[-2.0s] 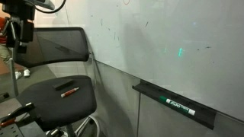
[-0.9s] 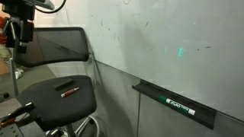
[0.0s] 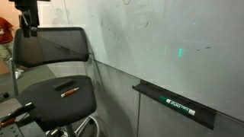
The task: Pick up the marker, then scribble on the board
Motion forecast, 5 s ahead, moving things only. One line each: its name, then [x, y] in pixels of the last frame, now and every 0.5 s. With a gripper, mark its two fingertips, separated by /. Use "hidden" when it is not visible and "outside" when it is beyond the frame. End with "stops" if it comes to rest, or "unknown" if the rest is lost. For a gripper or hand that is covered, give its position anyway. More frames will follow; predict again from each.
gripper: [35, 36]/[28, 37] [53, 41]/[49, 43] [59, 47]/[56, 49] [59, 45]/[55, 48] [59, 44]/[55, 47] [62, 47]/[58, 50] [63, 60]/[60, 62] [60, 68]/[57, 69] [62, 79]/[60, 78] [72, 89]/[69, 85] [71, 101]/[65, 95]

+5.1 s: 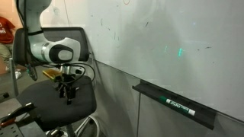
gripper: [68, 104]/[61, 98] [64, 100]/[53, 96] [63, 93]/[51, 91] [63, 86]/[50, 86] [67, 82]/[55, 82] [71, 84]/[60, 84] [73, 89]/[62, 88] [77, 91]/[66, 90] [78, 93]/[67, 92] [75, 94]/[70, 94] [74, 94]/[71, 94]

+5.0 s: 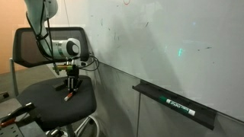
red and white marker: [71, 94] [72, 94] [68, 93] [65, 88] [67, 79] [71, 71] [74, 69] [77, 60] [81, 49] [87, 40] [94, 31]
gripper: [74, 94]/[71, 94] [74, 93]/[72, 93] [72, 93]/[70, 92] [69, 90]/[67, 89] [71, 77]/[69, 77] [75, 71]/[73, 71] [77, 71]/[76, 70] [79, 65]/[78, 64] [83, 51]/[83, 50] [91, 39]/[90, 38] [96, 32]/[96, 31]

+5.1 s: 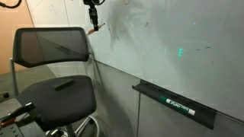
red and white marker: [95, 30] [98, 26] [99, 24] [99, 29] [100, 30] [99, 28] [93, 29] [84, 32] [84, 28] [87, 27] [91, 27]
gripper: [97, 31]/[97, 30] [100, 26]/[100, 25] [101, 26]/[100, 25] [100, 32]/[100, 30] [102, 33]/[101, 31] [101, 29]/[101, 28] [96, 30]/[94, 28] [87, 33]/[85, 32] [88, 29]/[85, 29] [90, 28]/[88, 27] [91, 28]/[89, 27]

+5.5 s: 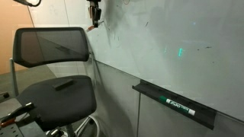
red and white marker: [95, 26] [96, 24] [96, 25] [94, 30] [84, 40] [72, 53] [70, 65] [68, 77] [66, 89] [66, 93] [66, 93]
gripper: [97, 28]/[95, 27] [99, 26]/[98, 25] [98, 26]/[98, 25] [96, 31]/[95, 31] [93, 36]/[92, 36] [77, 54]/[75, 54] [65, 70]/[64, 71] [66, 86]/[65, 86] [69, 90]/[68, 89] [70, 92]/[66, 91] [69, 93]/[64, 90]

